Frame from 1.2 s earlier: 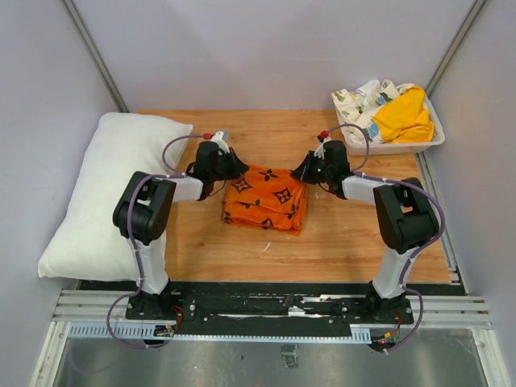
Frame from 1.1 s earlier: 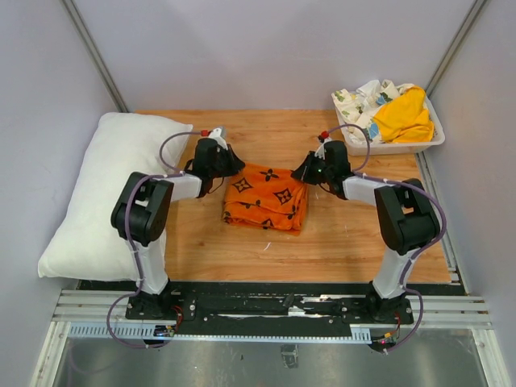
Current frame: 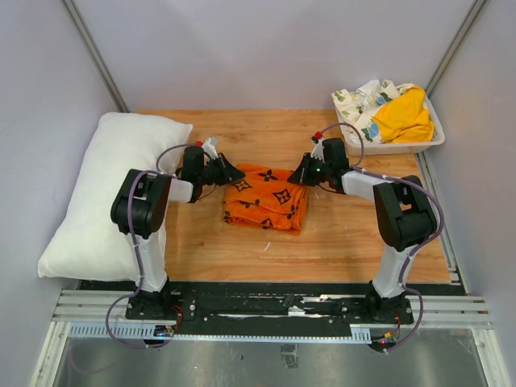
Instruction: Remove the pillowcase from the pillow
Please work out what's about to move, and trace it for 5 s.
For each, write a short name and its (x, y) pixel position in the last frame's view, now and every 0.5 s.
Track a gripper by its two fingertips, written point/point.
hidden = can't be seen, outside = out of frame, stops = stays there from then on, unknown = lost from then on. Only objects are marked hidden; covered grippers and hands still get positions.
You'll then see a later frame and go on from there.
orange patterned pillowcase: (266, 198) (266, 198) (266, 198) (268, 198) (267, 198) (253, 196) (247, 195) (241, 195) (227, 193) (203, 193) (205, 192)
robot's left gripper: (244, 175)/(244, 175) (226, 159)/(228, 158) (236, 217)/(252, 219) (250, 242)/(250, 242) (250, 221)/(250, 221) (222, 190)/(222, 190) (196, 163)/(199, 163) (192, 168)/(195, 167) (187, 167)/(190, 166) (191, 165)/(194, 164) (198, 166)/(203, 165)
robot's right gripper: (289, 180)/(289, 180) (293, 157)/(310, 159) (292, 167)/(313, 167) (291, 166)/(306, 167) (292, 182)/(303, 183) (276, 202)/(290, 201) (290, 186)/(304, 184) (285, 200)/(299, 196) (258, 199)/(271, 195) (234, 197)/(248, 191) (266, 198)/(290, 188)

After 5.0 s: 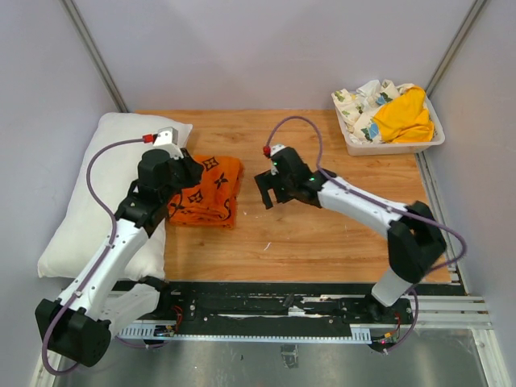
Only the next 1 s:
robot's left gripper: (198, 166)/(202, 165) (175, 153)/(204, 151) (165, 160)/(195, 158)
robot's right gripper: (264, 200)/(287, 189) (325, 170)/(353, 169) (334, 177)/(362, 179)

